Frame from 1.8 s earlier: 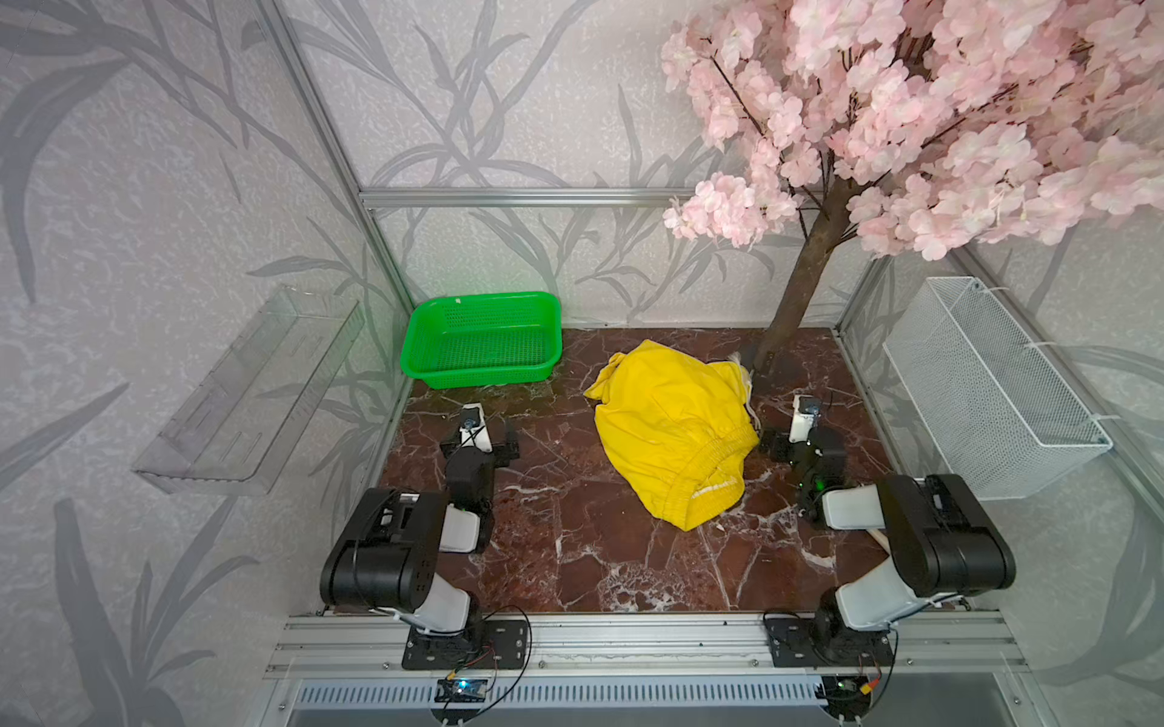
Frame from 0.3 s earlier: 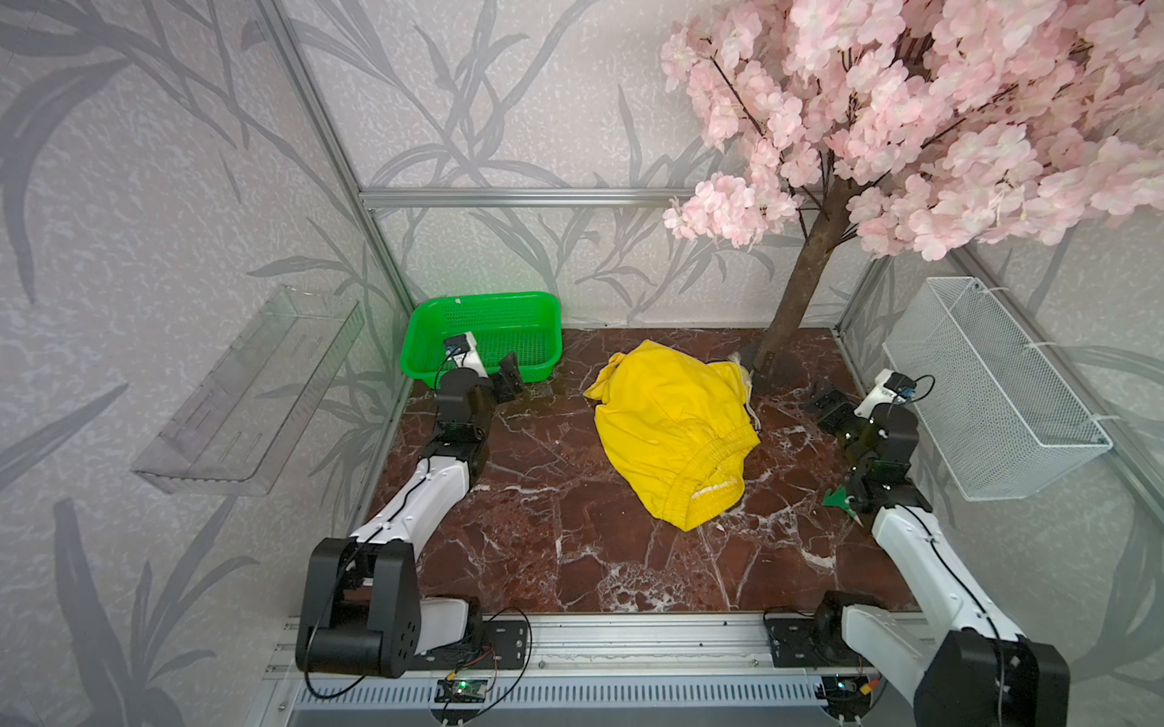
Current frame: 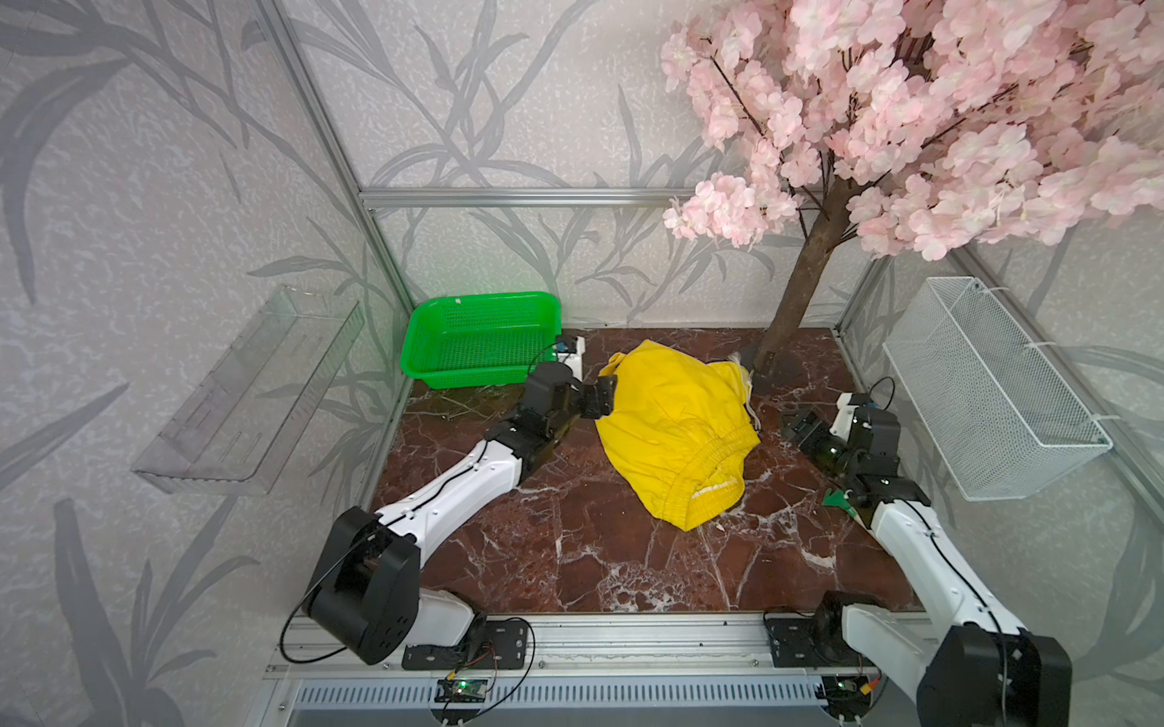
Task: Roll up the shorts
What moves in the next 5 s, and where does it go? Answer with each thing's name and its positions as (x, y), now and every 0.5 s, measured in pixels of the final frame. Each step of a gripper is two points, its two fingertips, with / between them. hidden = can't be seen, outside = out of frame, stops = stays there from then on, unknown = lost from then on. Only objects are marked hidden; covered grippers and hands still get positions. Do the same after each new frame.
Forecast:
yellow shorts: (675, 427) (675, 427) (678, 433) (681, 434) (682, 431) (677, 383) (682, 353) (683, 329) (684, 306) (678, 373) (665, 417)
robot's left gripper: (581, 376)/(615, 378) (642, 428)/(675, 441) (682, 429)/(719, 453) (702, 444)/(736, 476) (699, 439)/(700, 440) (603, 313)/(604, 314) (582, 268)/(584, 268) (554, 240)/(556, 240) (569, 232)/(570, 232) (561, 304)/(563, 304) (543, 380)/(544, 380)
robot's right gripper: (779, 415)/(803, 438) (722, 466)/(738, 478) (741, 476)/(742, 477) (746, 481)/(747, 482) (752, 473)/(753, 474) (777, 403)/(778, 403) (806, 324)/(807, 325) (817, 281)/(819, 282) (780, 242)/(782, 243) (793, 375)/(794, 375) (701, 477)/(702, 477)

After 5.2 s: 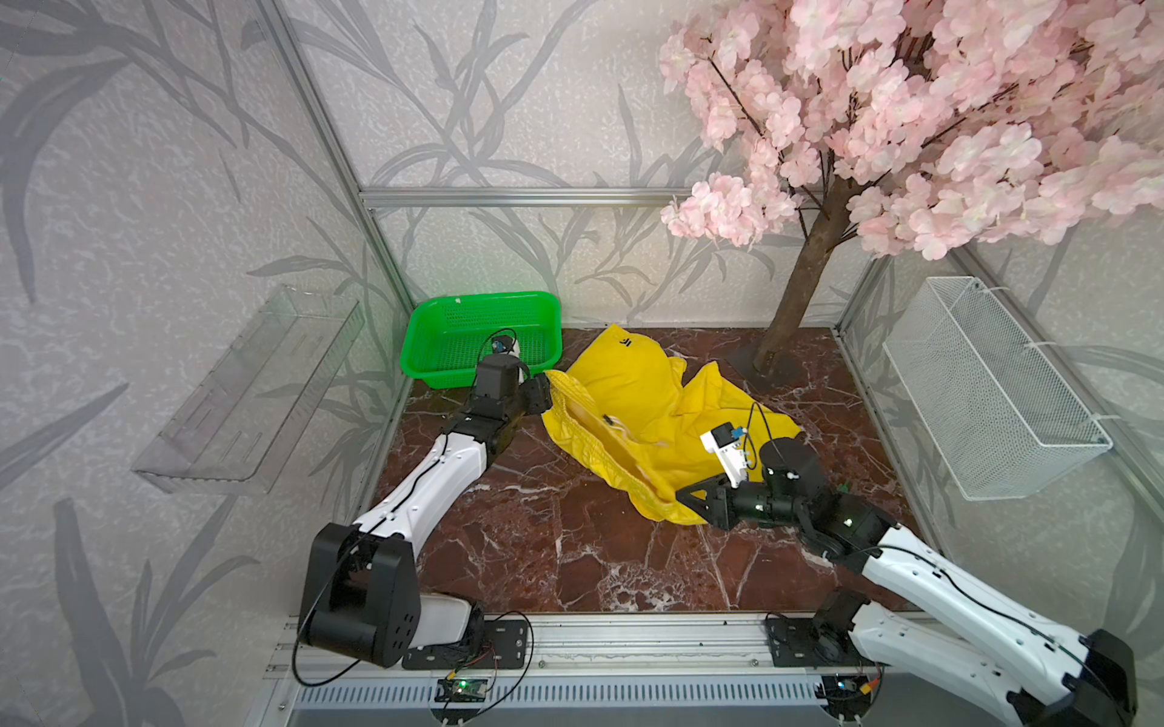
robot's left gripper: (513, 385)/(544, 379) (501, 373)/(547, 362) (527, 486)/(566, 471) (553, 490)/(579, 478) (575, 502)/(584, 499) (579, 493)/(580, 493) (580, 478)/(581, 478) (578, 477)/(579, 477) (578, 477)/(579, 477) (574, 405)/(575, 406) (534, 359)/(536, 359)
robot's right gripper: (676, 497)/(680, 494) (690, 451)/(708, 449) (766, 428)/(785, 448) (783, 435)/(799, 459) (775, 440)/(788, 463) (773, 442)/(780, 456) (775, 449)/(776, 449) (777, 443)/(788, 460) (775, 445)/(776, 446) (808, 388)/(808, 389) (870, 329)/(870, 330)

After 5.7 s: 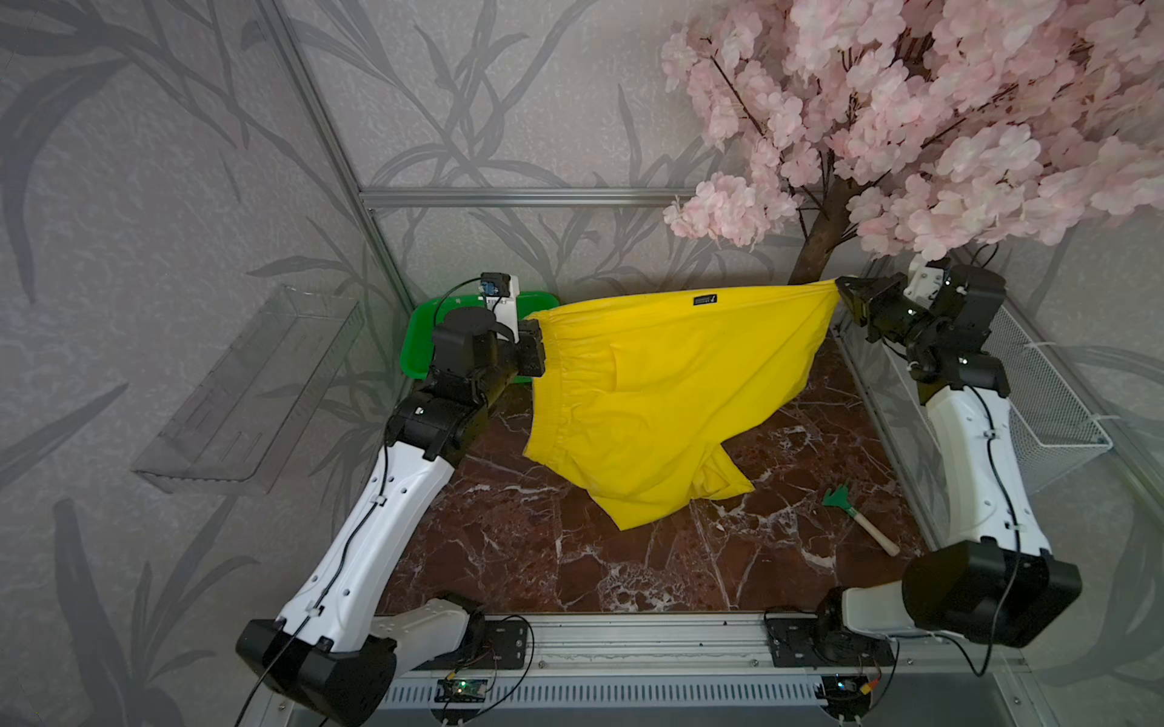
yellow shorts: (666, 387) (695, 318) (689, 421) (668, 442) (648, 440) (639, 438) (636, 440) (633, 443) (632, 444) (628, 435) (648, 425)
robot's left gripper: (531, 322)/(532, 322) (510, 316)/(512, 317) (559, 458)/(560, 458) (554, 483)/(555, 482) (524, 470)/(525, 469) (510, 467)/(511, 467) (476, 479)/(498, 460) (523, 434)/(548, 422) (519, 463)/(542, 452) (522, 487)/(541, 477) (578, 497)/(593, 493)
robot's right gripper: (843, 279)/(843, 280) (915, 258)/(915, 259) (859, 393)/(859, 394) (813, 348)/(814, 349) (741, 324)/(742, 325) (706, 330)/(706, 331) (701, 318)/(714, 328) (699, 344)/(715, 354) (699, 430)/(713, 440) (691, 394)/(703, 402) (684, 357)/(698, 364)

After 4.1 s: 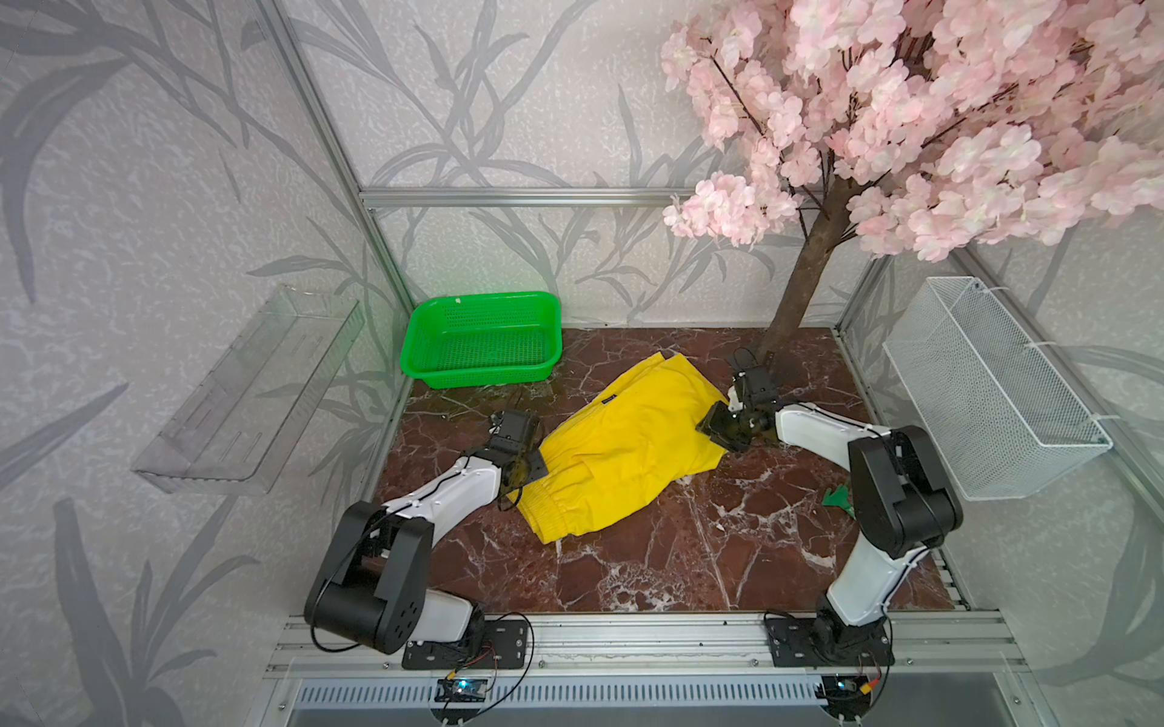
yellow shorts: (631, 445) (628, 433) (653, 423) (655, 423) (657, 423) (657, 425) (657, 422) (655, 414) stops
robot's left gripper: (514, 475)/(538, 464) (530, 489)/(548, 481) (590, 499)/(605, 496) (589, 490)/(616, 488) (583, 507)/(617, 501) (598, 511)/(623, 505) (608, 503)/(613, 503) (603, 480)/(608, 479) (606, 474)/(610, 472) (611, 463)/(615, 461) (595, 471)/(599, 468)
robot's right gripper: (698, 427)/(712, 437) (688, 385)/(700, 393) (686, 350)/(701, 357) (697, 409)/(719, 415) (686, 487)/(707, 497) (664, 505)/(681, 517) (669, 501)/(681, 509) (653, 529)/(683, 511) (629, 526)/(661, 489) (622, 519)/(650, 486) (643, 499)/(645, 497)

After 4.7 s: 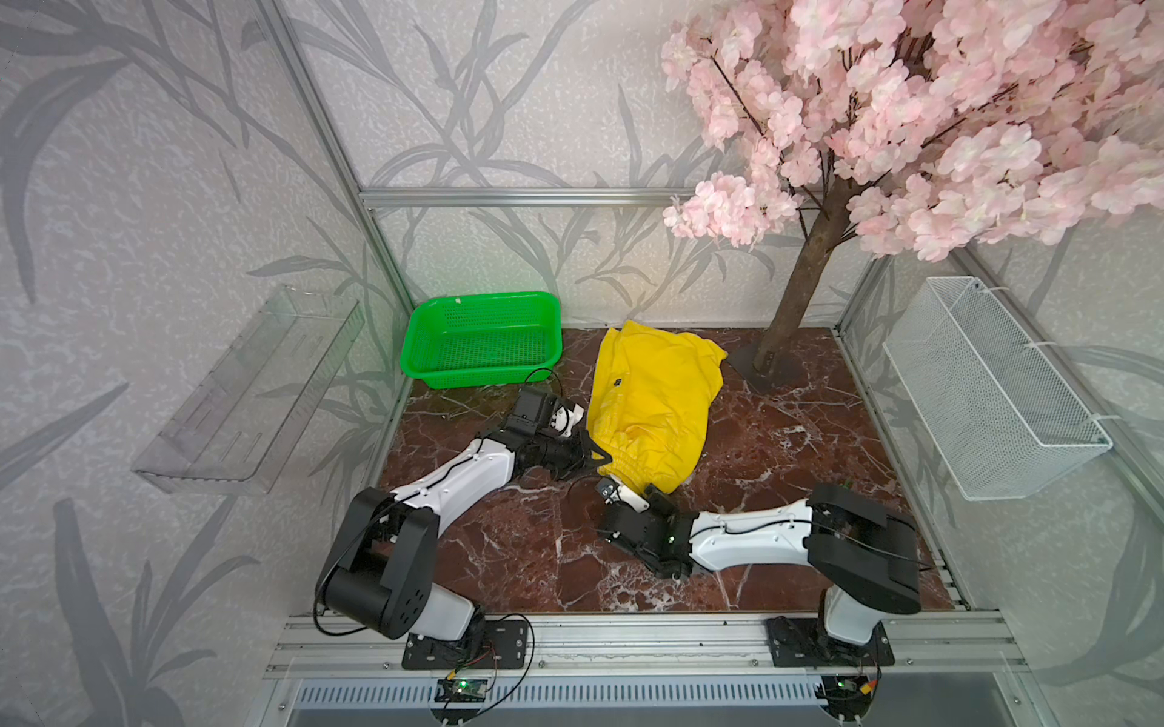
robot's left gripper: (606, 462)/(610, 460) (589, 482)/(593, 479) (580, 492)/(585, 490) (562, 448)/(580, 441) (595, 485)/(609, 486) (605, 470)/(621, 473) (599, 482)/(614, 482) (591, 476)/(605, 474) stops
robot's right gripper: (632, 505)/(649, 487) (642, 507)/(643, 505) (639, 511)/(641, 509) (635, 507)/(636, 506) (636, 499)/(637, 499) (636, 498)/(637, 498) (635, 496)/(636, 496) (637, 489)/(644, 488) stops

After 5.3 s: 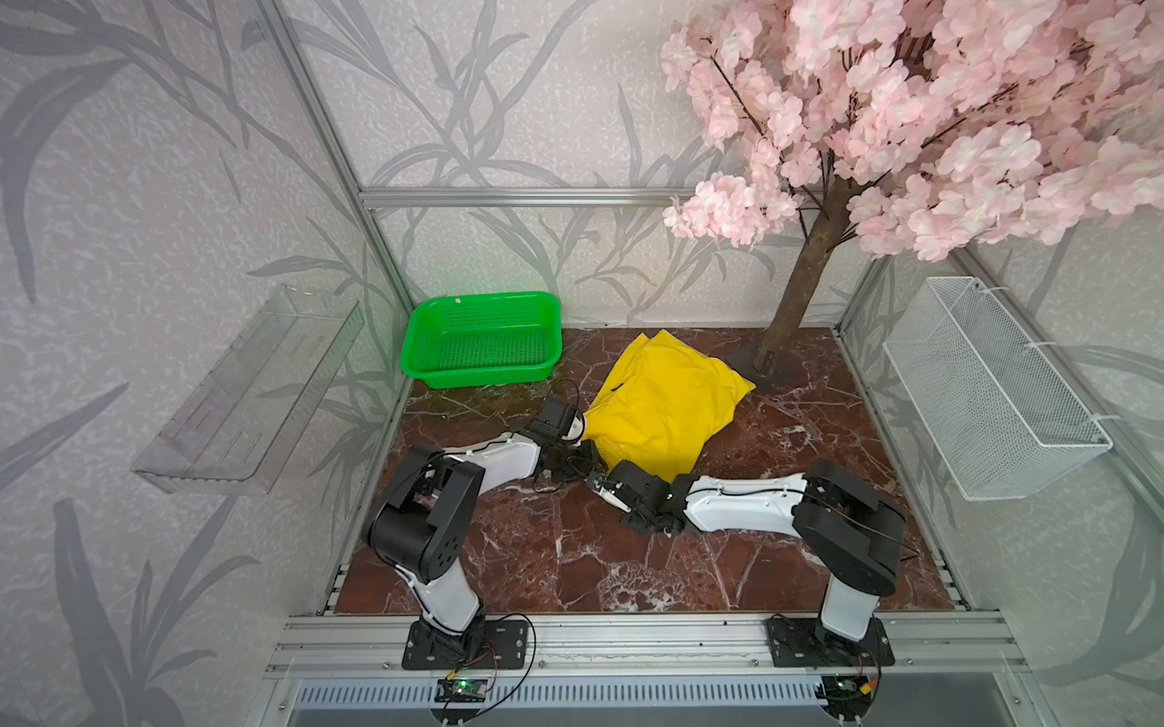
yellow shorts: (664, 403) (667, 418) (677, 422) (680, 421) (683, 420) (686, 420) (687, 421) (687, 422) (685, 425) (681, 429) (676, 432)
robot's left gripper: (593, 472)/(605, 468) (579, 469)/(599, 463) (567, 455)/(593, 448) (570, 459)/(598, 451) (585, 438)/(612, 430) (609, 435)/(611, 434) (610, 441)/(611, 441) (610, 443)/(611, 443) (609, 446)/(610, 446) (604, 452)/(611, 450) (584, 428)/(613, 422)
robot's right gripper: (631, 500)/(633, 496) (627, 506)/(629, 503) (628, 496)/(630, 496) (634, 486)/(635, 487) (635, 485)/(636, 486) (636, 484)/(640, 487) (655, 480)/(672, 472) (634, 493)/(662, 468) (638, 487)/(642, 483) stops

